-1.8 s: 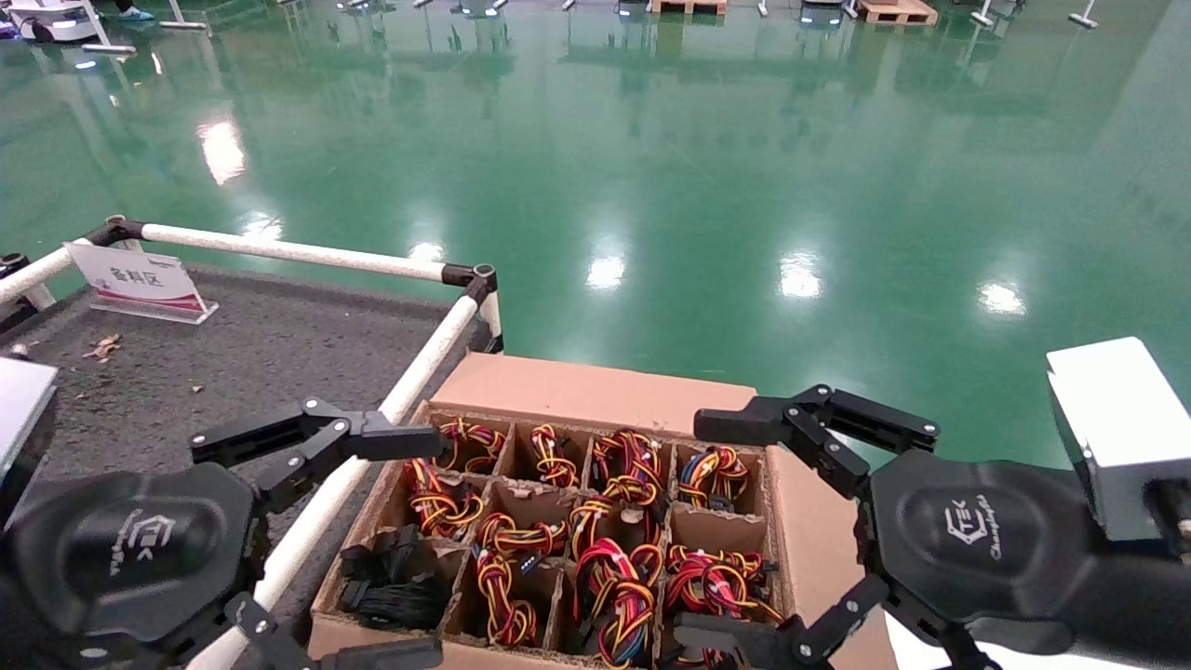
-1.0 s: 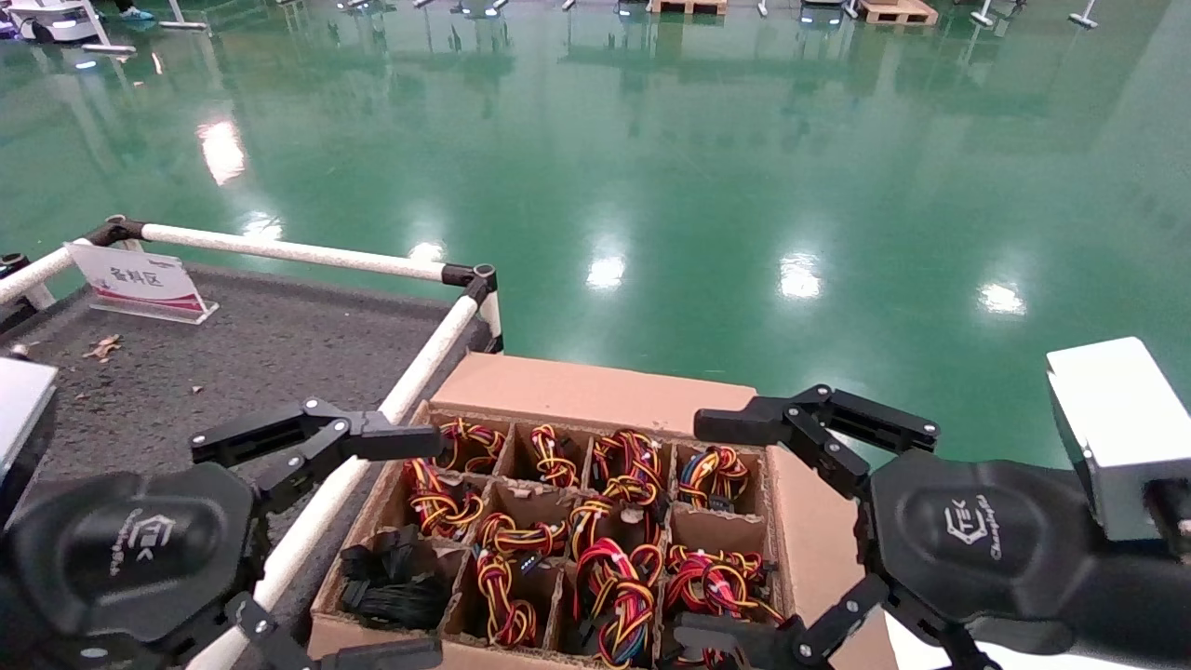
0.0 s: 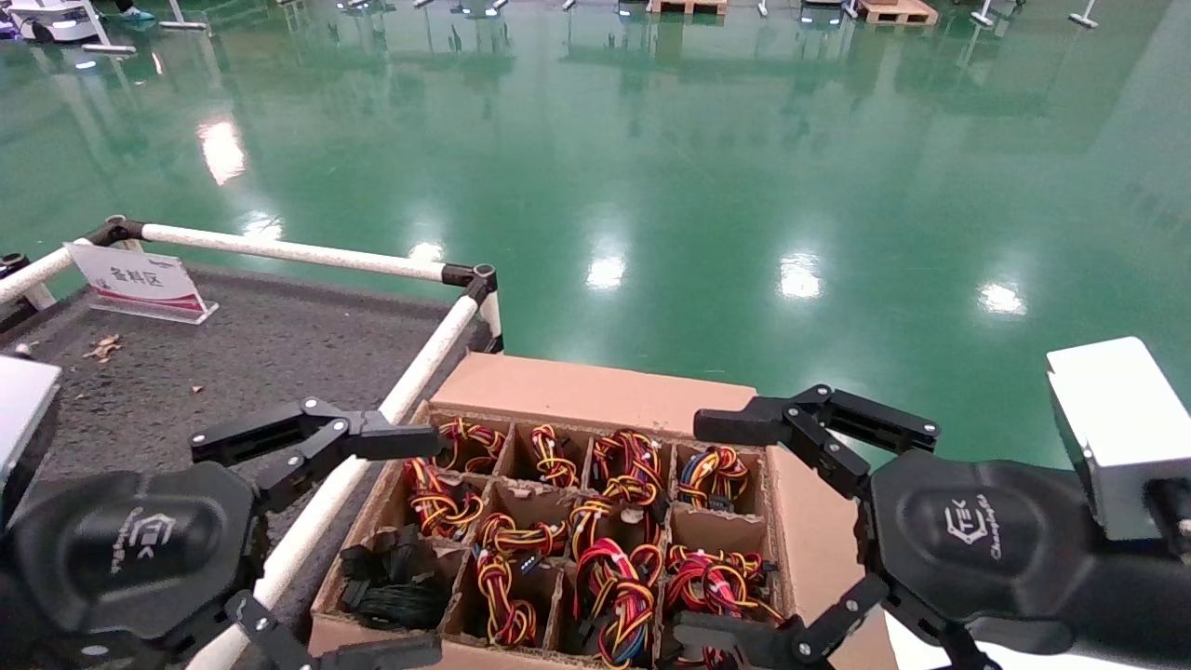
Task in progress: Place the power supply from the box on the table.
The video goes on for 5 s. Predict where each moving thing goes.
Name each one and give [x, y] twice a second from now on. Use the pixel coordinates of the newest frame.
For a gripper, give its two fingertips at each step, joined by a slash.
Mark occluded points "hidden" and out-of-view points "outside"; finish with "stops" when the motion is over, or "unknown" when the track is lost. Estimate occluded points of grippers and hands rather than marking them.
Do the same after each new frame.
left gripper: [437, 441]/[439, 649] [413, 441]/[430, 594] [395, 460]/[415, 597] [376, 480]/[400, 601] [357, 499]/[385, 605] [373, 544]/[377, 651] [381, 556]/[382, 662] [385, 545]/[394, 649] [388, 535]/[406, 636] [391, 537]/[410, 620] [394, 549]/[407, 602]
right gripper: [696, 424]/[676, 629] [681, 435]/[664, 609] [672, 457]/[660, 579] [664, 479]/[656, 549] [655, 501]/[651, 519] stops

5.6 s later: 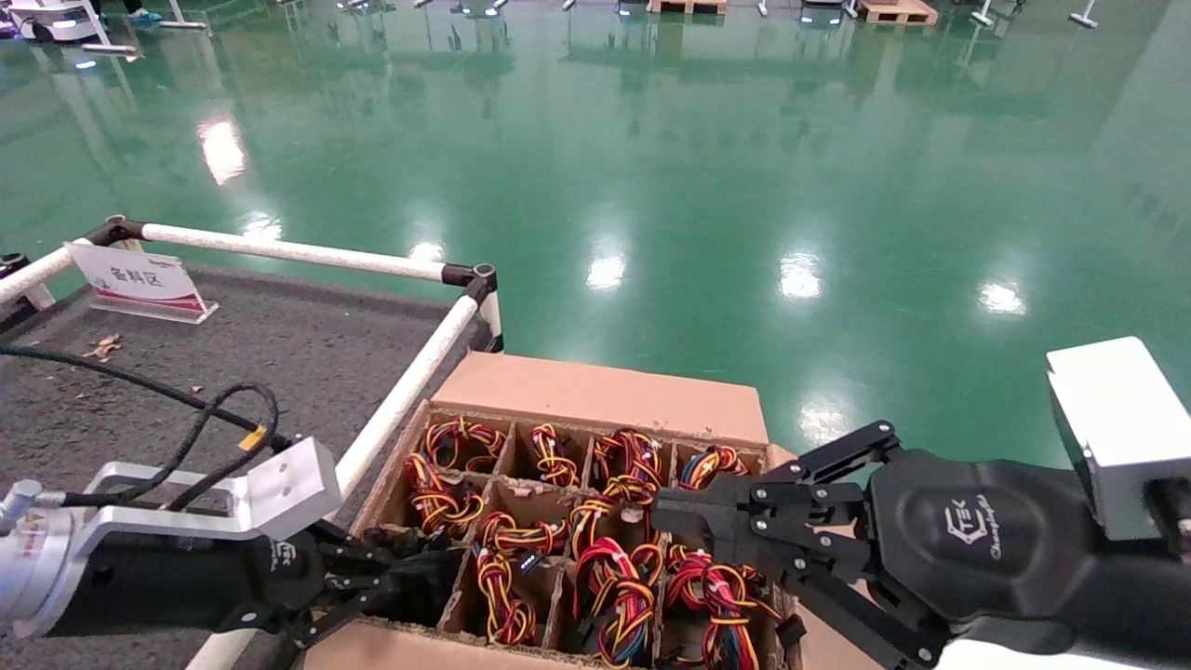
grey power supply with black cables: [404, 584] [413, 564] [418, 484] [407, 339] [349, 295] [289, 297] [276, 319] [287, 331] [299, 321] [304, 301] [307, 307]
left gripper: [398, 562]/[404, 581] [412, 463]/[415, 480] [409, 293]/[409, 311] [354, 100]/[354, 120] [296, 72]/[296, 89] [251, 102]/[251, 117] [244, 147]/[243, 162] [257, 172]/[255, 186] [274, 165]/[272, 179] [280, 144]/[278, 159] [282, 154]/[280, 169]

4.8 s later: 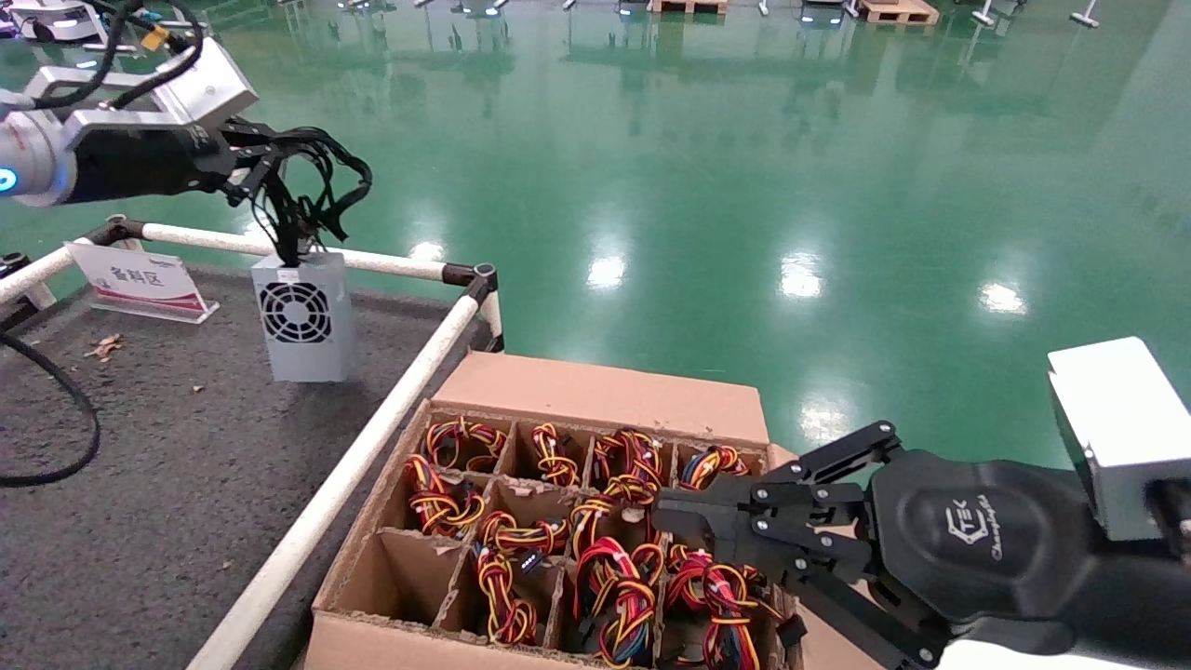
grey power supply with black cables: [305, 294] [309, 328] [305, 332] [301, 337] [298, 341] [315, 331] [342, 313] stops
left gripper: [283, 136]/[281, 151] [281, 180]/[279, 195] [273, 196]/[272, 211] [272, 210]/[270, 225] [272, 216]/[277, 231] [275, 214]/[288, 259] [266, 205]/[309, 274] [291, 187]/[340, 259] [334, 174]/[389, 243] [363, 178]/[418, 244] [376, 190]/[427, 260]
right gripper: [655, 501]/[651, 519] [655, 501]/[651, 519] [655, 501]/[651, 519] [655, 501]/[651, 519] [655, 501]/[651, 519] [655, 501]/[651, 519] [655, 501]/[651, 519] [655, 501]/[651, 519] [655, 501]/[651, 519] [655, 496]/[651, 524] [664, 477]/[657, 550]

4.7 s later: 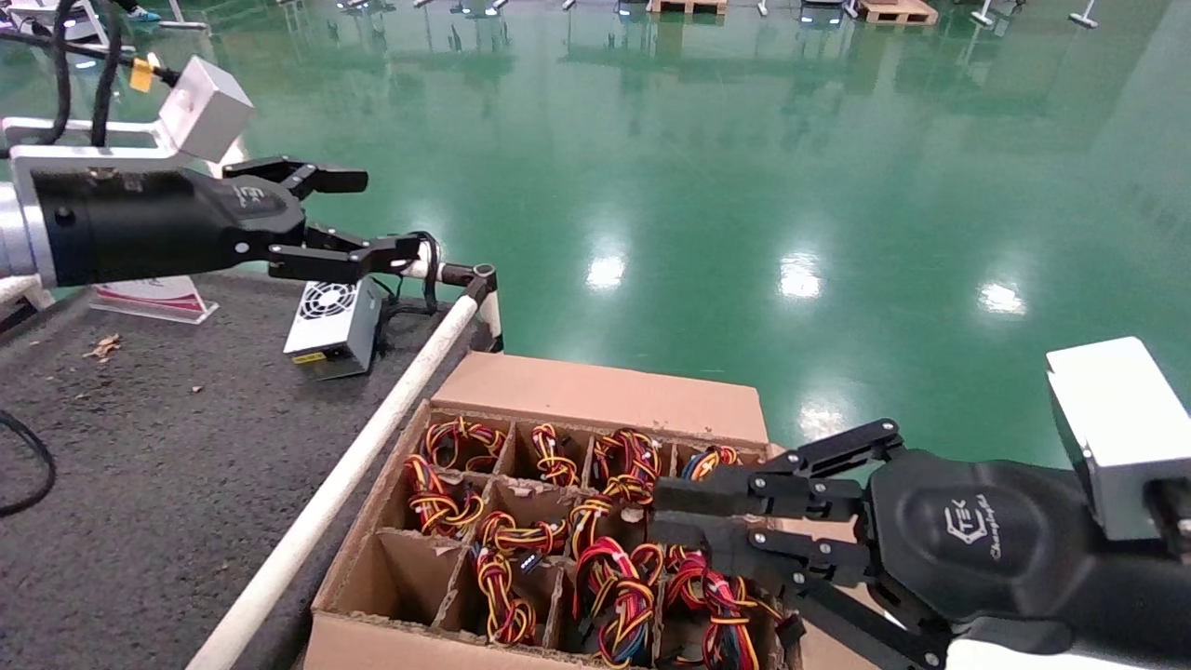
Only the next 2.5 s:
left gripper: [367, 180]/[421, 247] [382, 197]/[432, 268] [397, 213]/[443, 288] [411, 231]/[454, 309] [419, 249]/[460, 339] [426, 277]/[462, 380]
right gripper: [655, 493]/[651, 527] [670, 467]/[660, 565] [685, 440]/[668, 604] [696, 424]/[676, 629] stops

